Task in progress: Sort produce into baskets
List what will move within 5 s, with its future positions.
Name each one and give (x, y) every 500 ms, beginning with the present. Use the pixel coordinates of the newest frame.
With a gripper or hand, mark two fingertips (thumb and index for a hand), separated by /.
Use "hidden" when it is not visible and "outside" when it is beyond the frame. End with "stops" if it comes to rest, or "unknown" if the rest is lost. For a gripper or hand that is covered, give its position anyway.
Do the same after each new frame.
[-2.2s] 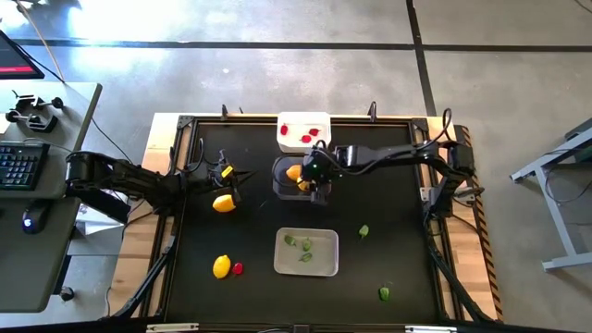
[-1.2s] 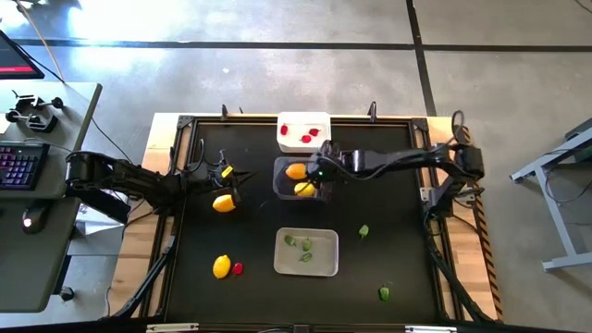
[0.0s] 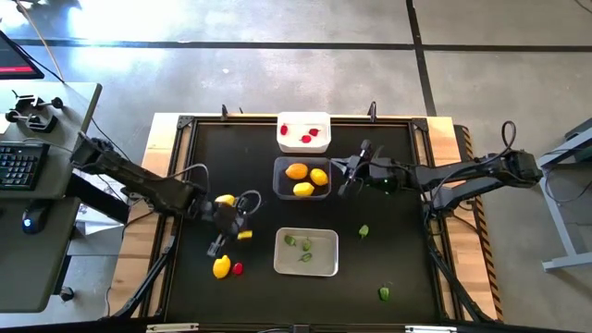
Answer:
small red pepper: (238, 268) hidden hidden hidden hidden hidden (294, 236) (302, 188) (297, 133) (296, 129) (298, 139)
left gripper: (248, 235)/(239, 243) (245, 258)/(232, 268) (245, 263)/(232, 272) (243, 264)/(235, 270) (250, 259)/(242, 265) (274, 249)/(268, 256) (295, 232)/(291, 239) (302, 183)/(301, 191) (296, 128)/(298, 136) (295, 124)/(298, 132) (294, 122)/(299, 135)
right gripper: (330, 159)/(330, 162) (331, 165)/(331, 168) (331, 170)/(331, 171) (332, 171)/(332, 173) (332, 169)/(332, 172) (332, 163)/(332, 166) (332, 159)/(332, 162) (332, 159)/(332, 162) (333, 156)/(333, 159) (334, 151)/(334, 153) (334, 149)/(334, 151)

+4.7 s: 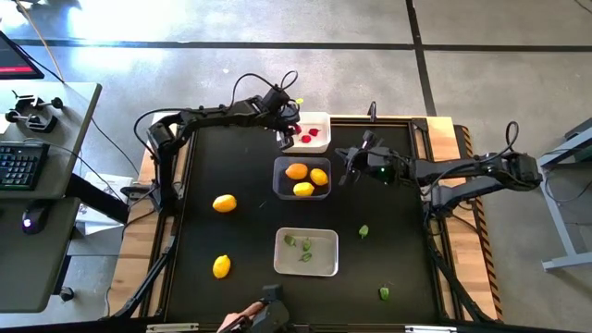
small red pepper: (296, 130) (300, 143) stops
left gripper: (294, 124)/(299, 133) (294, 122)/(300, 136) (294, 130)/(298, 140) (283, 165)/(283, 168) (273, 185)/(273, 187) (269, 194)/(269, 196) stops
right gripper: (334, 149)/(334, 151) (334, 150)/(334, 152) (336, 158)/(335, 162) (344, 186)/(342, 193) (354, 208)/(354, 219) (361, 222)/(364, 236) (361, 225)/(367, 236) (354, 227)/(360, 236) (339, 230)/(345, 239) (326, 234)/(332, 243) (320, 229)/(326, 243)
human hand: (246, 319)/(262, 304) (247, 322)/(263, 308) (248, 331)/(262, 327) outside outside outside outside outside outside outside outside

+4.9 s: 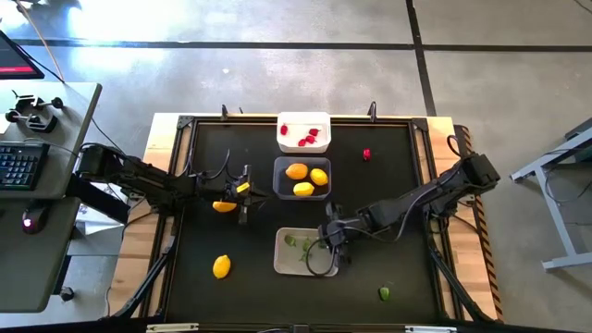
yellow lemon: (224, 203) (224, 203) (224, 203) (225, 203) (226, 203) (227, 203) (228, 203) (243, 191) (271, 176) (284, 174) (287, 179)
left gripper: (271, 195)/(271, 197) (269, 195)/(268, 198) (257, 191)/(255, 200) (238, 188)/(233, 207) (230, 192)/(225, 212) (229, 194)/(225, 212) (230, 194)/(226, 211) (245, 183)/(242, 200) (273, 169)/(269, 185) (288, 167)/(281, 182) (291, 172)/(283, 187)
right gripper: (319, 232)/(326, 247) (325, 214)/(330, 226) (330, 195)/(332, 202) (333, 177)/(333, 180) (332, 171)/(332, 173) stops

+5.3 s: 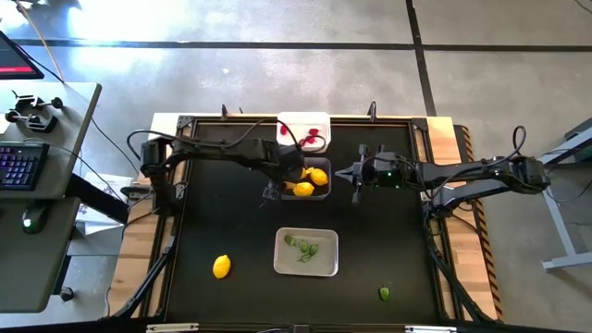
small green pepper: (384, 293) (384, 293) (384, 293) (384, 293) (384, 293) (384, 293) (384, 293) (383, 295) (383, 298) (377, 295) (369, 288)
left gripper: (291, 175)/(284, 190) (291, 175)/(286, 194) (292, 170)/(288, 190) (291, 168)/(290, 177) (282, 171)/(282, 174) stops
right gripper: (334, 172)/(334, 175) (335, 173)/(335, 175) (337, 172)/(337, 175) (341, 168)/(341, 171) (351, 216)/(352, 219) (372, 252)/(377, 258) (373, 279)/(386, 288) (376, 290)/(390, 296) (377, 294)/(388, 299) (371, 292)/(382, 297) (349, 269)/(358, 275)

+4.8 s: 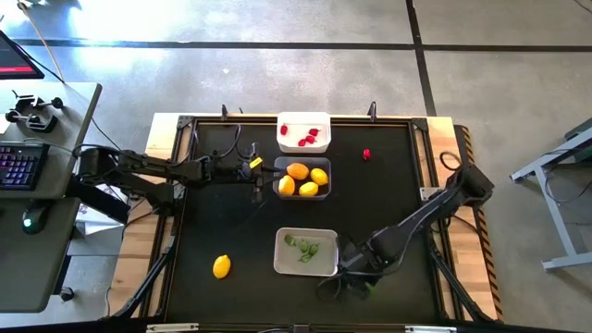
small green pepper: (369, 288) hidden hidden (349, 236) (348, 236) hidden hidden (320, 246) stops
right gripper: (364, 285)/(374, 290) (327, 245)/(335, 253) (344, 241)/(351, 249) (347, 231)/(350, 240) (345, 231)/(349, 240) (342, 230)/(346, 239) (339, 228)/(343, 237) (326, 236)/(331, 245) (317, 240)/(325, 252) (319, 226)/(327, 240) (324, 204)/(329, 216)

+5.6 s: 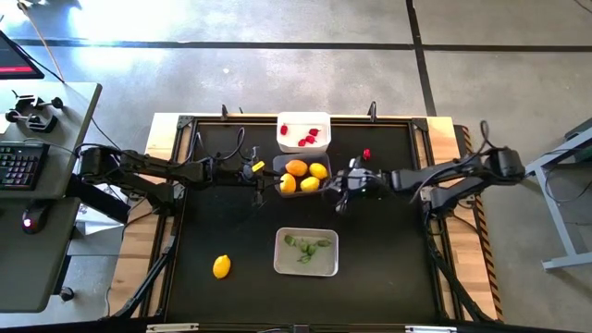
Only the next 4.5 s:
small red pepper: (366, 154) hidden hidden hidden hidden hidden hidden (321, 127) (312, 128) (295, 127)
right gripper: (330, 179)/(332, 189) (343, 166)/(344, 179) (356, 153)/(356, 169) (363, 148)/(363, 164) (365, 148)/(365, 162) (365, 149)/(365, 160) (357, 145)/(357, 155) (334, 130)/(332, 139) (314, 124)/(311, 133) (308, 122)/(303, 138)

